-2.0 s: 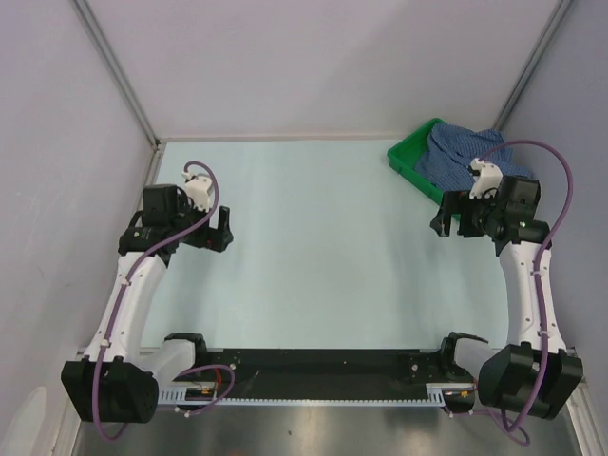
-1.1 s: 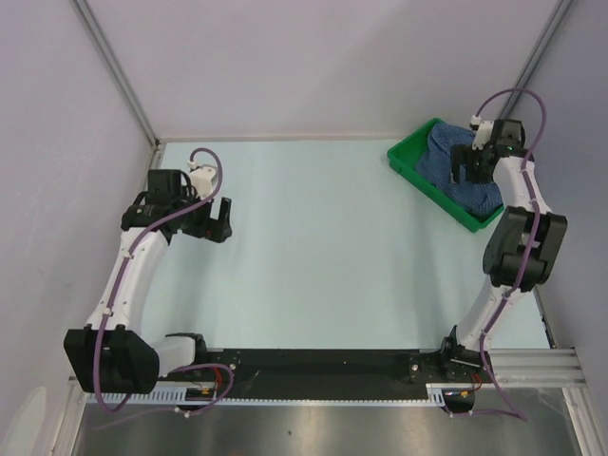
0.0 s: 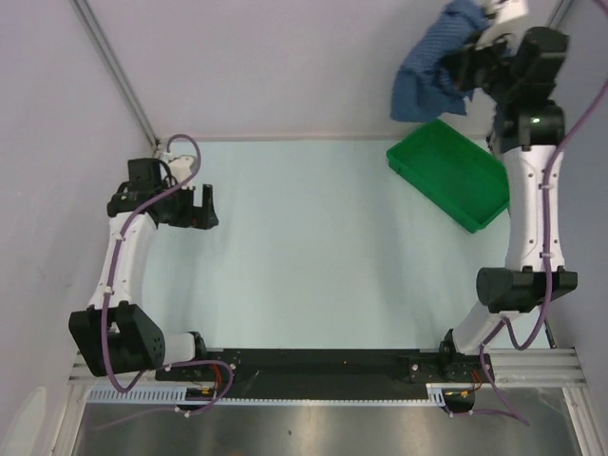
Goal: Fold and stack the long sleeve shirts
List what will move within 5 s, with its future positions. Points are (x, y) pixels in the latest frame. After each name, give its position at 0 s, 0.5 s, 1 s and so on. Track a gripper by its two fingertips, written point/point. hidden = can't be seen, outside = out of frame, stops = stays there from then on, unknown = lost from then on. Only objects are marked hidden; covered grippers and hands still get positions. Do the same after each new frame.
blue checkered long sleeve shirt: (438, 66) (263, 250) (261, 252) (279, 244) (296, 236) (312, 234) (311, 237) (304, 236) (288, 234) (288, 256) (288, 256)
robot's left gripper: (187, 218)/(217, 222) (177, 214)/(204, 218) (207, 237)/(230, 247) (224, 236)/(229, 237) (214, 156)/(214, 156) (241, 258)/(248, 273) (243, 210)/(258, 227) (257, 220)/(260, 221) (224, 187)/(224, 188) (202, 244)/(217, 247) (204, 249)/(226, 258)
robot's right gripper: (446, 57)/(446, 57) (381, 160)/(406, 149) (330, 229)/(348, 218) (321, 213)/(323, 212) (343, 155)/(343, 155) (379, 267)/(396, 250) (356, 214)/(375, 195) (344, 224)/(347, 219) (375, 230)/(375, 230) (389, 289)/(397, 262) (315, 300)/(317, 274)

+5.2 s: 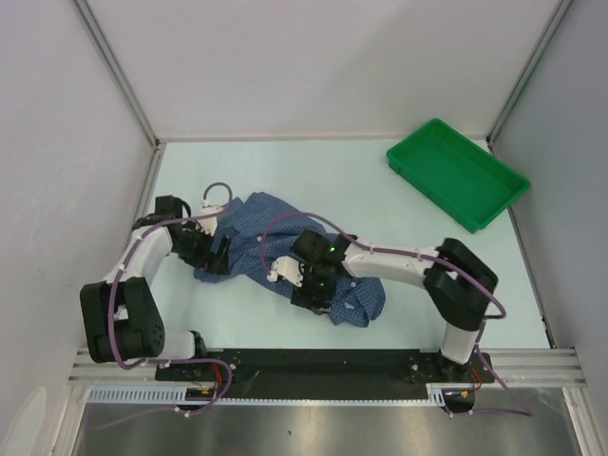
blue checkered long sleeve shirt: (288, 256) (288, 255) (292, 256) (296, 257) (300, 245) (310, 233) (313, 233) (315, 233) (314, 231) stops
robot's left gripper: (207, 262)/(229, 272) (207, 239)/(207, 239) (221, 255)/(238, 270) (221, 248)/(221, 248) (260, 114)/(261, 115) (214, 196)/(235, 208) (213, 266)/(232, 280) (215, 262)/(215, 262) (220, 204)/(220, 204) (229, 150)/(229, 150) (230, 137)/(230, 137)
robot's right gripper: (318, 312)/(320, 290) (326, 272)/(326, 272) (348, 277)/(348, 277) (368, 281)/(368, 281) (384, 279)/(384, 279) (356, 272)/(362, 246) (313, 277)/(320, 258) (319, 267)/(328, 248) (308, 252)/(322, 228) (291, 249)/(306, 223) (283, 236)/(300, 212)

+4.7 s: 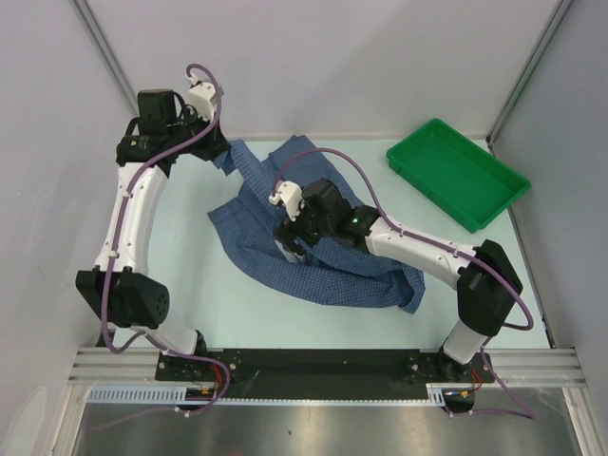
blue checkered long sleeve shirt: (313, 229) (313, 228) (325, 230) (332, 233) (331, 234) (323, 250) (318, 260) (318, 260) (317, 256) (305, 204) (303, 156)
robot's left gripper: (230, 145)/(230, 145) (229, 132)/(229, 132) (291, 240)/(291, 240) (273, 210)/(280, 228) (272, 195)/(274, 202) (246, 252)/(245, 261) (249, 207)/(253, 223) (253, 215)/(254, 225) (243, 201)/(243, 201) (200, 108)/(200, 108) (127, 47)/(127, 47)
robot's right gripper: (285, 248)/(302, 221) (299, 226)/(306, 218) (361, 181)/(361, 181) (380, 215)/(380, 215) (387, 215)/(387, 215) (387, 219)/(387, 219) (385, 218)/(385, 218) (388, 217)/(388, 217) (390, 207)/(390, 207) (404, 114)/(404, 114) (443, 38)/(443, 38)

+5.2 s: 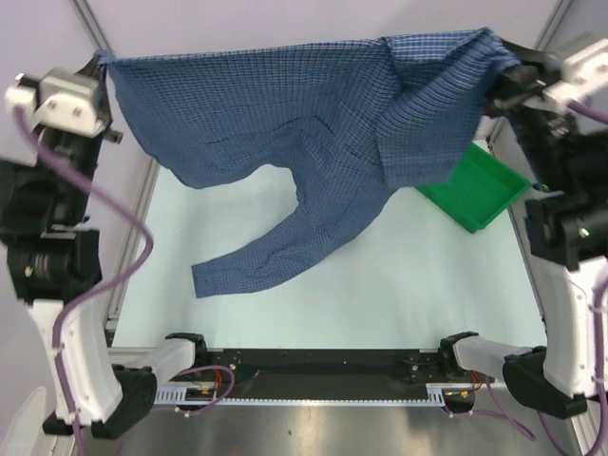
blue checkered long sleeve shirt: (306, 141) (337, 175) (306, 257) (313, 282) (300, 265) (297, 258) stops
robot's left gripper: (95, 53)/(95, 53) outside (153, 116)/(153, 116) (215, 200)/(215, 200) (205, 167)/(205, 167) (191, 168)/(203, 176) (181, 159)/(206, 175) (192, 175)/(215, 190) (193, 179)/(215, 193) stops
robot's right gripper: (486, 27)/(486, 27) outside (458, 70)/(458, 70) (383, 166)/(383, 166) (361, 151)/(361, 151) (357, 156)/(376, 138) (375, 154)/(396, 133) (378, 208)/(393, 195) (373, 223)/(380, 218) (372, 221)/(383, 210) (376, 228)/(381, 223)

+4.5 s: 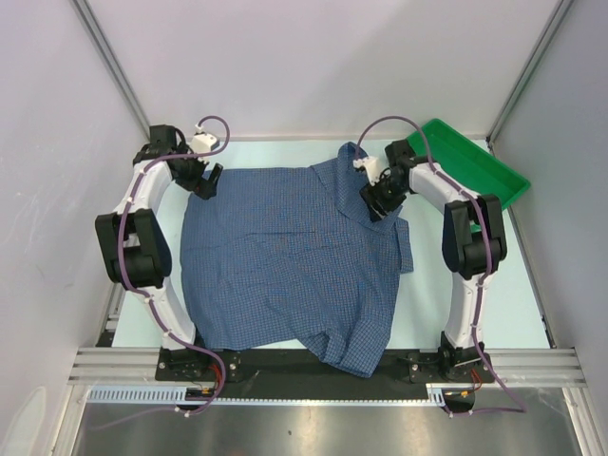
blue checkered long sleeve shirt: (295, 258) (295, 258) (295, 258) (296, 254) (295, 252) (295, 252) (295, 252) (295, 254) (295, 258) (295, 271) (295, 277)
robot's left gripper: (192, 179)/(215, 193) (193, 181)/(216, 196) (194, 185)/(216, 199) (194, 149)/(214, 165) (210, 157)/(220, 175) (213, 161)/(219, 176) (217, 163)/(221, 176) (219, 176)/(219, 176) (210, 175)/(210, 175) (207, 218)/(207, 218) (210, 237)/(210, 237)
robot's right gripper: (372, 221)/(383, 210) (376, 228)/(381, 223) (377, 213)/(377, 213) (383, 118)/(383, 118) (369, 107)/(369, 107) (368, 111)/(368, 111) (368, 113)/(368, 113) (369, 116)/(369, 116) (381, 139)/(381, 139) (395, 177)/(395, 177) (396, 216)/(396, 216)

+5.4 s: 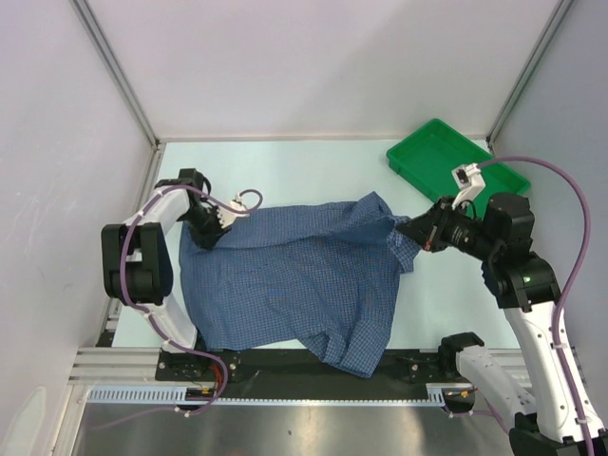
robot's left gripper: (212, 245)/(213, 249) (214, 198)/(227, 224) (272, 233)/(280, 267) (303, 240)/(313, 257) (309, 270)/(309, 270) (300, 320)/(300, 320) (287, 332)/(287, 332) (283, 336)/(283, 336) (292, 326)/(292, 326) (262, 261)/(268, 260) (246, 231)/(263, 243)
robot's right gripper: (397, 226)/(397, 226) (342, 255)/(342, 255) (304, 245)/(304, 245) (304, 241)/(304, 241) (341, 226)/(356, 225) (372, 217)/(388, 219) (372, 199)/(386, 202) (389, 207)/(389, 207) (389, 213)/(397, 214) (369, 211)/(392, 209) (349, 242)/(365, 233)

